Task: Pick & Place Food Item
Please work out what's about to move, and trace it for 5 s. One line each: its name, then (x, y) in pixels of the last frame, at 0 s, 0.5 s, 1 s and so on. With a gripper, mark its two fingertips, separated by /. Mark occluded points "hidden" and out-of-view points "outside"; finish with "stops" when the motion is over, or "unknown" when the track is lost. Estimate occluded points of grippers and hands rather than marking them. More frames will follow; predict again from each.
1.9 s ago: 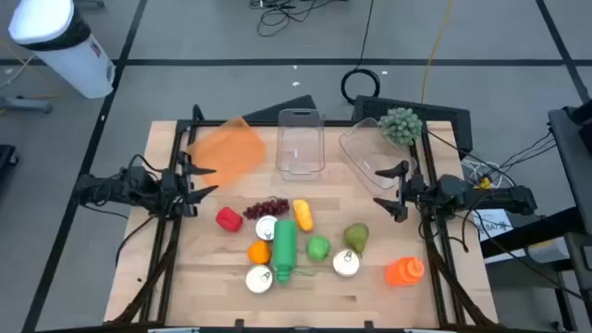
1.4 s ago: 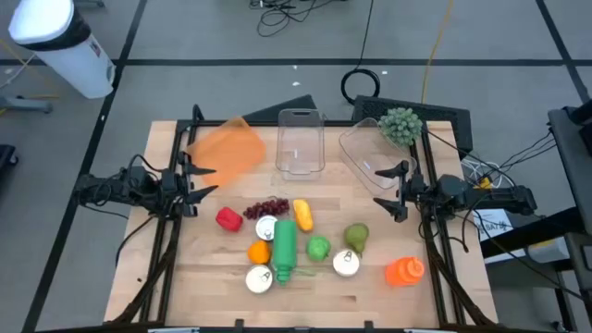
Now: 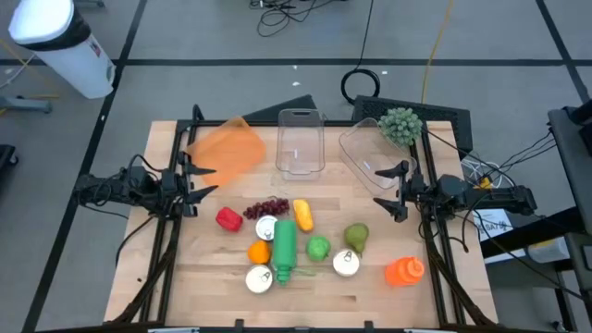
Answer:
robot's right gripper: (369, 201)/(371, 178) (369, 201)/(371, 178) (369, 201)/(371, 178) (383, 189)/(378, 170) (392, 176)/(385, 161) (391, 182)/(385, 164) (375, 224)/(362, 203) (380, 245)/(397, 228) (406, 264)/(430, 252) (404, 272)/(427, 259) (404, 270)/(428, 258)

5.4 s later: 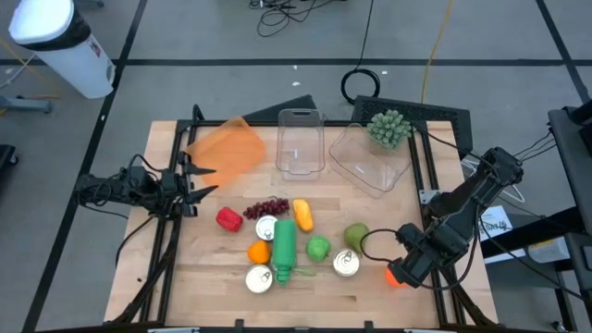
orange bottle: (403, 273) (403, 271) (394, 246) (380, 191) (363, 153) (353, 111) (362, 99) (376, 95) (359, 124) (353, 139) (355, 145)
robot's right gripper: (408, 270)/(428, 260) (412, 268)/(424, 262) (408, 250)/(419, 244) (400, 196)/(407, 188) (388, 161)/(396, 152) (368, 124)/(378, 114) (399, 68)/(413, 58) (388, 106)/(398, 95) (365, 134)/(372, 124) (359, 137)/(366, 127) (361, 146)/(367, 136)

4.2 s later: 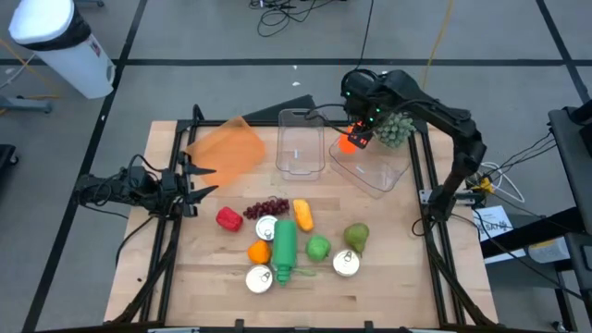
orange bottle: (352, 136) (354, 141) (355, 147) (358, 149) (361, 147) (359, 146) (356, 149) (377, 162) stops
robot's right gripper: (362, 136)/(369, 126) (358, 139)/(365, 129) (361, 150)/(368, 138) (368, 145)/(378, 128) (387, 131)/(401, 117) (383, 134)/(398, 124) (386, 127)/(402, 118) (385, 138)/(400, 128) (393, 133)/(394, 133) (391, 134)/(392, 133) (389, 131)/(396, 128)

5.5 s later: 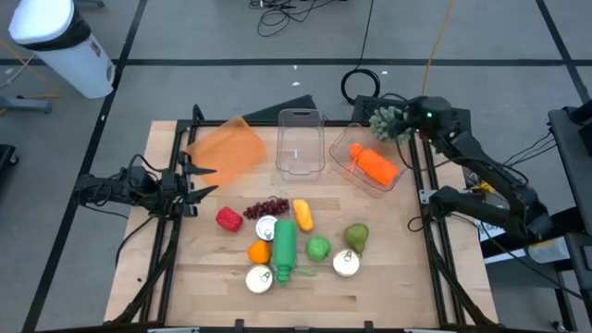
robot's left gripper: (217, 172)/(219, 187) (217, 172)/(219, 187) (217, 172)/(219, 187) (217, 172)/(219, 187) (214, 169)/(214, 182) (224, 170)/(224, 182) (266, 198)/(267, 216) (275, 234)/(282, 250) (278, 246)/(292, 253) (282, 244)/(295, 253) (288, 234)/(299, 244)
robot's right gripper: (394, 109)/(407, 104) (381, 140)/(381, 128) (381, 196)/(369, 179) (409, 195)/(401, 175) (408, 202)/(399, 185) (398, 204)/(390, 188) (383, 201)/(376, 189) stops

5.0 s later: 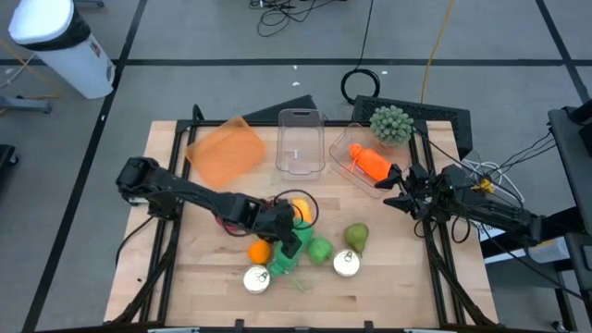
green bottle: (290, 248) (290, 249) (290, 250) (289, 249) (287, 248) (289, 243) (297, 232) (322, 204) (339, 180) (345, 173) (347, 173)
robot's left gripper: (288, 234)/(299, 244) (271, 268)/(283, 278) (264, 271)/(277, 280) (269, 266)/(282, 276) (273, 270)/(286, 281) (275, 272)/(284, 280) (285, 256)/(292, 267) (317, 206)/(319, 221) (332, 182)/(333, 197) (338, 180)/(339, 194) (337, 180)/(338, 196)
robot's right gripper: (382, 201)/(374, 187) (381, 201)/(373, 188) (379, 199)/(372, 187) (378, 199)/(372, 186) (377, 199)/(371, 187) (376, 199)/(370, 187) (377, 198)/(371, 187) (372, 193)/(368, 183) (383, 189)/(377, 170) (358, 186)/(354, 162) (330, 187)/(326, 163)

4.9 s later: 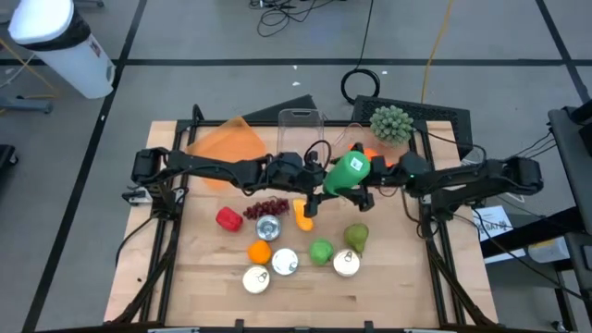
green bottle: (346, 173) (352, 171) (362, 154) (366, 159) (364, 162) (364, 160) (359, 161) (366, 173) stops
robot's left gripper: (338, 181)/(338, 196) (324, 171)/(325, 190) (295, 153)/(300, 173) (291, 153)/(297, 171) (290, 152)/(297, 171) (290, 153)/(297, 171) (289, 154)/(296, 172) (290, 153)/(296, 172) (290, 153)/(297, 171) (292, 158)/(298, 176) (292, 159)/(298, 176)
robot's right gripper: (334, 187)/(330, 162) (338, 180)/(335, 163) (346, 155)/(353, 142) (355, 163)/(362, 152) (353, 168)/(363, 152) (353, 165)/(363, 148) (359, 169)/(370, 153) (363, 173)/(374, 158) (357, 175)/(362, 158) (373, 204)/(369, 184) (366, 236)/(354, 214)

